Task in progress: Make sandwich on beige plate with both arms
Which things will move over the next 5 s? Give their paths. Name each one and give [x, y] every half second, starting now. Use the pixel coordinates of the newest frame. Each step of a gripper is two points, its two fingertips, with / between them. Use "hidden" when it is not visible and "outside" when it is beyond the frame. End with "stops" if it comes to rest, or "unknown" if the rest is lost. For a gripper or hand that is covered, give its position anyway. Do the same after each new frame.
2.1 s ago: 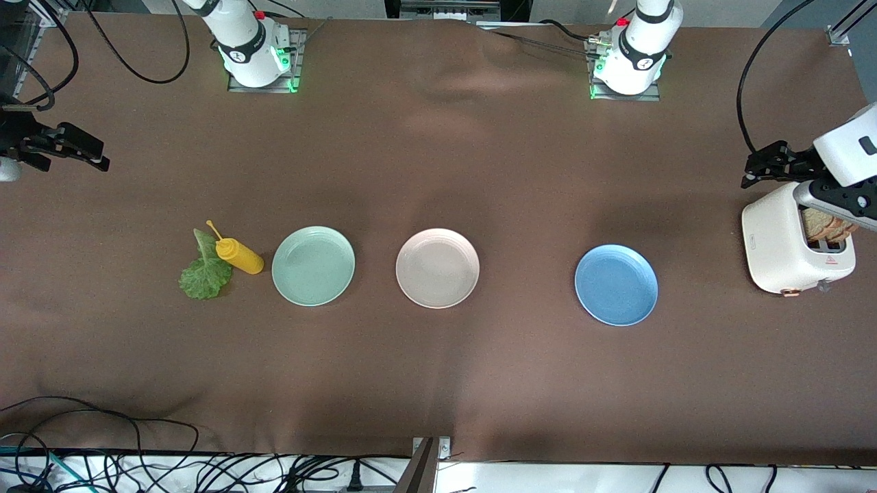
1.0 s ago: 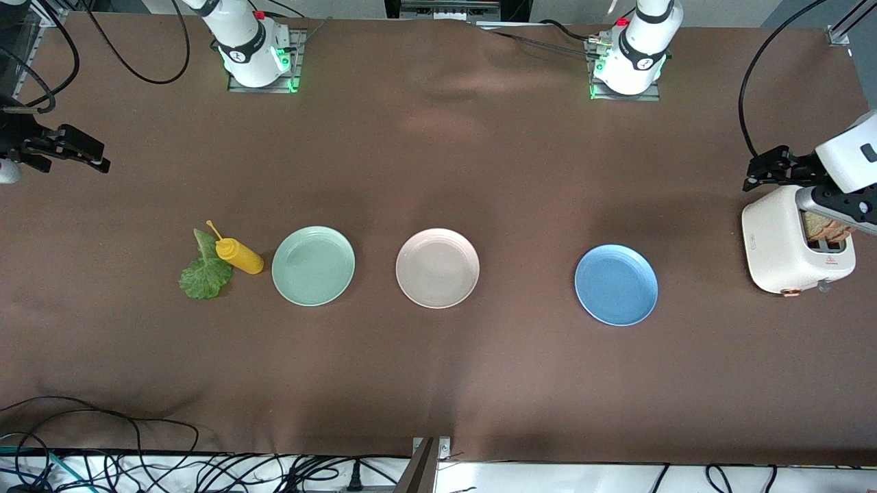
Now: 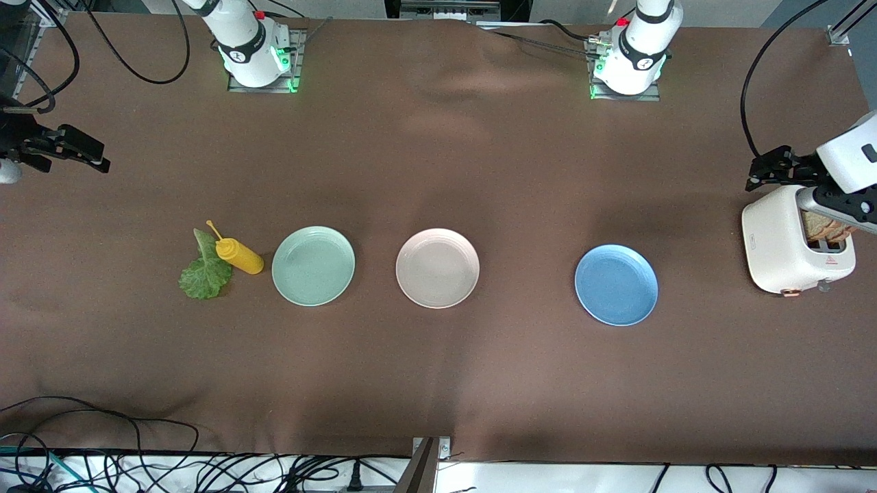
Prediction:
robot's left gripper: [749, 186]/[802, 205] [752, 187]/[805, 205] [755, 189]/[808, 206] [761, 189]/[813, 206] [759, 190]/[812, 207] [759, 191]/[811, 207] [763, 191]/[816, 207] [763, 191]/[816, 207] [765, 192]/[818, 207] [787, 196]/[837, 206] [807, 198]/[852, 204]

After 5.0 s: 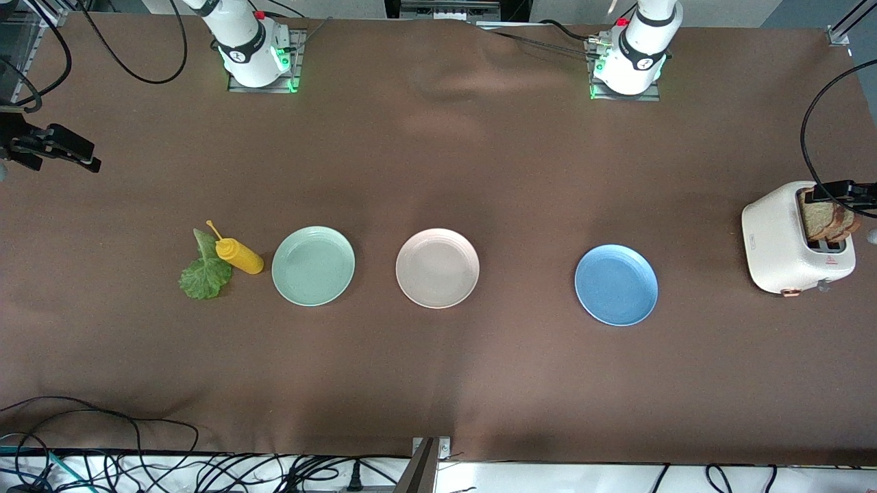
slice of bread: [825, 218] [825, 218] [825, 218] [825, 218] [825, 218] [825, 218] [824, 213] [824, 204] [814, 192] [751, 207] [668, 233]
robot's left gripper: [808, 198]/[853, 204] [814, 196]/[859, 205] [812, 202]/[855, 211] [806, 205]/[847, 214] [804, 206]/[843, 215] [803, 207]/[835, 214] [819, 211]/[825, 213] [838, 198]/[843, 199] [834, 185]/[839, 186] [771, 200]/[774, 201] [687, 231]/[690, 231]

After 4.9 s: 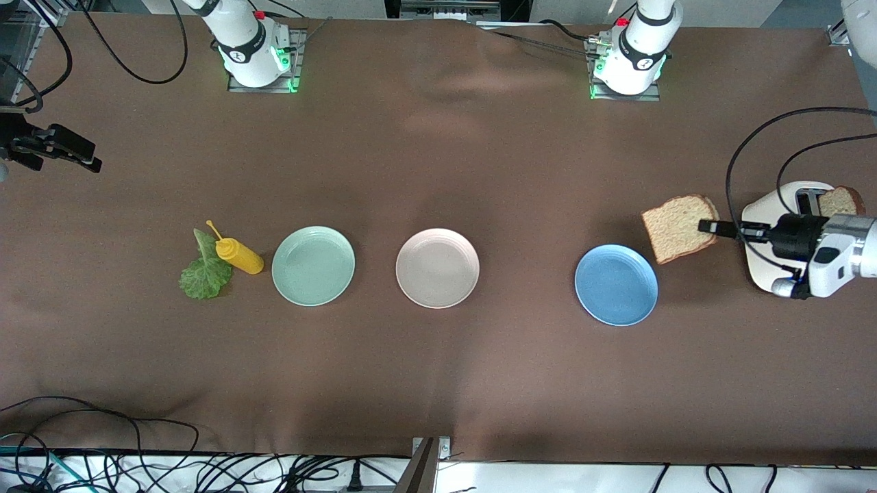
slice of bread: [680, 227] [601, 254] [524, 275] [484, 272] [456, 273] [445, 273] stops
robot's left gripper: [701, 223]/[703, 224] [614, 253]/[616, 253] [542, 273]/[544, 272] [490, 267]/[492, 266] [469, 268]/[471, 267] [452, 269]/[454, 267] [450, 269]/[452, 268] [452, 277]/[463, 267] [480, 287]/[494, 275] [519, 281]/[540, 275] [592, 262]/[624, 262]

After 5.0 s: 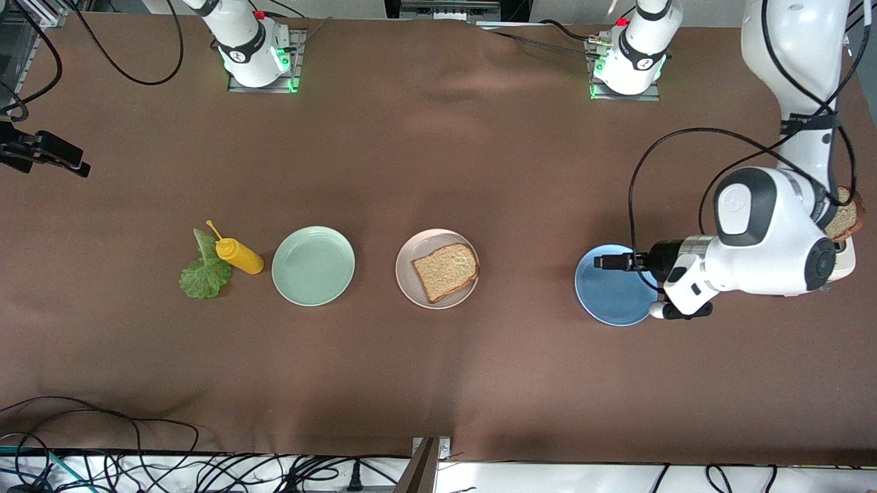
green lettuce leaf: [206, 268] [206, 268] [206, 268] [206, 268] [206, 268] [206, 268] [196, 271] [162, 275] [170, 268] [278, 254] [355, 252]
robot's left gripper: [596, 261]/[627, 261] [669, 223]/[709, 225] [716, 196]/[763, 199] [729, 176]/[780, 180] [727, 174]/[778, 178] [725, 172]/[776, 177] [725, 171]/[775, 175] [725, 168]/[775, 172] stops
robot's right gripper: [31, 167]/[85, 172] [40, 179]/[90, 185] [54, 215]/[99, 221] [127, 256]/[166, 257] [161, 258]/[199, 257] [190, 256]/[217, 254] [200, 258]/[210, 257] [161, 258]/[164, 258] [171, 248]/[174, 248] [284, 234]/[286, 235] [385, 230]/[387, 231]

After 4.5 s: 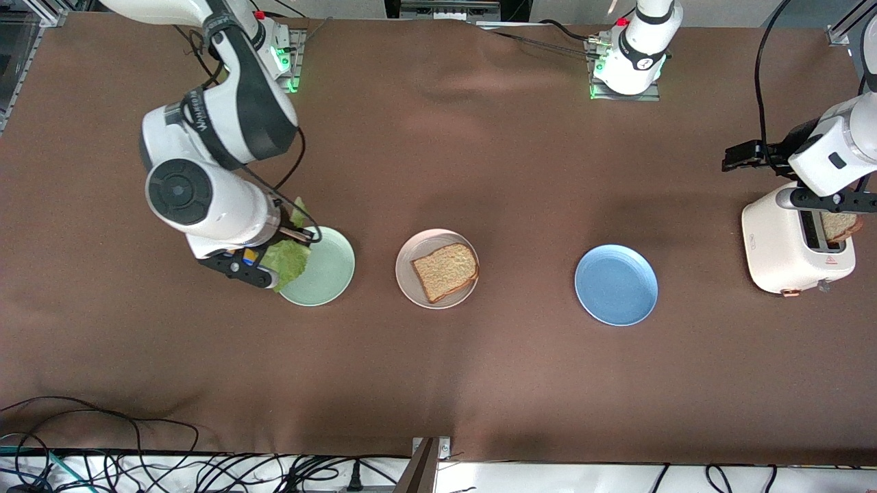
green lettuce leaf: [285, 253] [359, 252] [419, 251] [427, 253] stops
robot's left gripper: [725, 166]/[775, 170] [731, 166]/[781, 169] [745, 167]/[794, 167] [749, 168]/[797, 168] [748, 167]/[796, 167] [747, 166]/[796, 166] [746, 165]/[794, 165] [745, 165]/[794, 165] [742, 165]/[791, 166] [741, 166]/[791, 168] [733, 166]/[785, 170]
robot's right gripper: [291, 234]/[293, 235] [390, 230]/[393, 231] [428, 239]/[430, 240] [428, 243]/[441, 250] [411, 243]/[443, 262] [383, 228]/[419, 248] [282, 232]/[327, 241] [254, 227]/[302, 231] [230, 234]/[280, 230] [175, 251]/[224, 237] [147, 250]/[186, 225]

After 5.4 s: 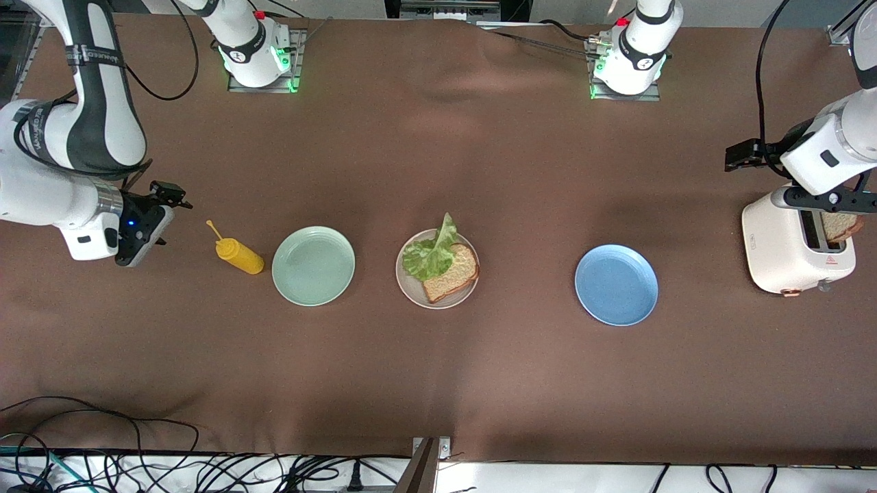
yellow mustard bottle: [238, 255] [238, 255] [238, 255] [238, 255] [238, 255] [238, 255] [240, 257] [247, 255] [255, 251] [288, 250] [317, 262]
robot's left gripper: [728, 166]/[781, 170] [733, 166]/[787, 170] [743, 167]/[798, 170] stops
robot's right gripper: [161, 240]/[186, 207] [166, 261]/[179, 224] [193, 287]/[199, 251] [210, 290]/[215, 254] [236, 280]/[237, 244] [245, 276]/[246, 245] [251, 267]/[251, 258] [251, 259]/[251, 254] [252, 259]/[252, 256] [273, 266]/[274, 262] [315, 265]/[315, 262]

